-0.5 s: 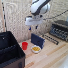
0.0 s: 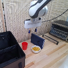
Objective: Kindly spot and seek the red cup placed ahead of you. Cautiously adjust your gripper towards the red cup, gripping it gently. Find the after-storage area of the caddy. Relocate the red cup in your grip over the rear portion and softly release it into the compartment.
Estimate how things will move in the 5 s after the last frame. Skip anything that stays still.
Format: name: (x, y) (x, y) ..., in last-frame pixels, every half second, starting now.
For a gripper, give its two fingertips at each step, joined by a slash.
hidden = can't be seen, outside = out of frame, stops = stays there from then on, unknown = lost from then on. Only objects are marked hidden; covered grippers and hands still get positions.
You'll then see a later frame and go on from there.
red plastic cup: (25, 46) (25, 46) (25, 46) (25, 46) (25, 46) (25, 44) (25, 39) (25, 33) (23, 27) (17, 21) (10, 20)
white robot gripper with blue fingertips: (29, 33)/(36, 32) (28, 37)/(34, 36) (26, 42)/(33, 40) (26, 43)/(31, 42) (25, 45)/(30, 44) (25, 43)/(29, 43) (26, 38)/(29, 38) (27, 32)/(28, 32) (25, 26)/(27, 26) (20, 20)/(21, 20) (13, 19)/(14, 18)

